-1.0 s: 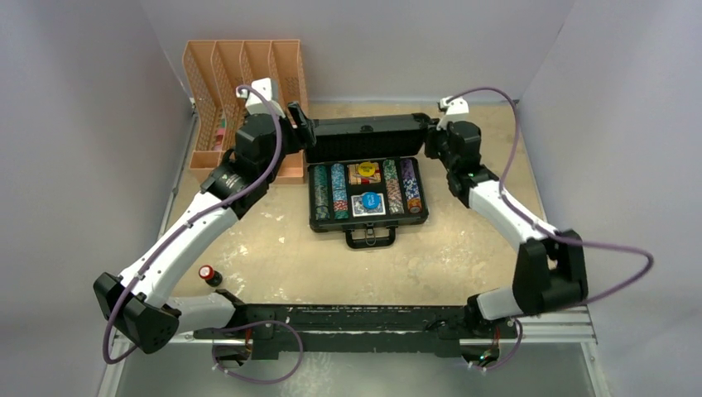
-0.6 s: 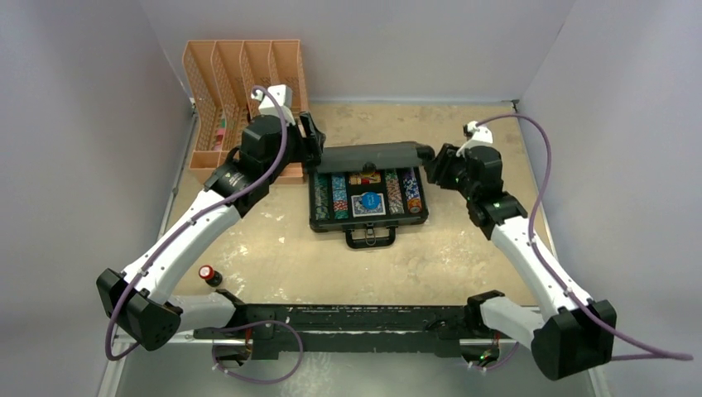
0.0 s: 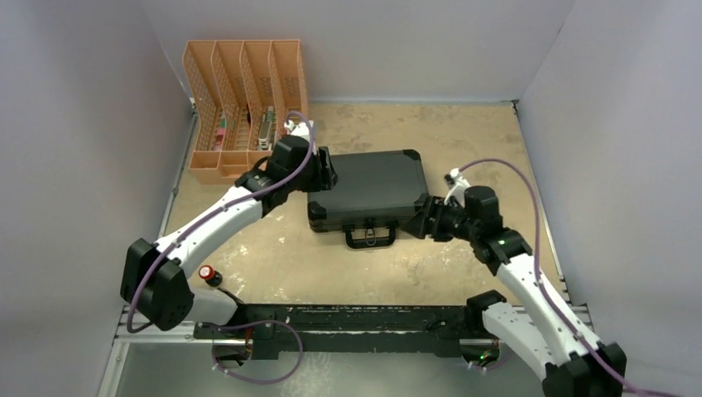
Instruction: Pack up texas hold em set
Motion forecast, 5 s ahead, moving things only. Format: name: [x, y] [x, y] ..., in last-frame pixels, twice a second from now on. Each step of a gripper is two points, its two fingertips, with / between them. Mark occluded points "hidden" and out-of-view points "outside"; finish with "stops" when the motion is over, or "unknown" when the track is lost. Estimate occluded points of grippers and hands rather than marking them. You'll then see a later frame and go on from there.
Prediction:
robot's left gripper: [322, 179]/[338, 178] [326, 197]/[336, 196] [327, 194]/[335, 193] [327, 194]/[336, 193] [328, 193]/[336, 192] [318, 197]/[332, 196] [304, 209]/[324, 207] [307, 204]/[317, 202] [310, 201]/[317, 199] [299, 198]/[310, 196] [229, 173]/[255, 163]
robot's right gripper: [402, 227]/[417, 228] [370, 249]/[386, 249] [359, 248]/[373, 249] [357, 235]/[371, 235] [358, 224]/[373, 224] [369, 224]/[377, 222] [375, 236]/[380, 235] [372, 233]/[375, 232] [372, 231]/[372, 231] [371, 216]/[377, 215] [435, 170]/[461, 175]

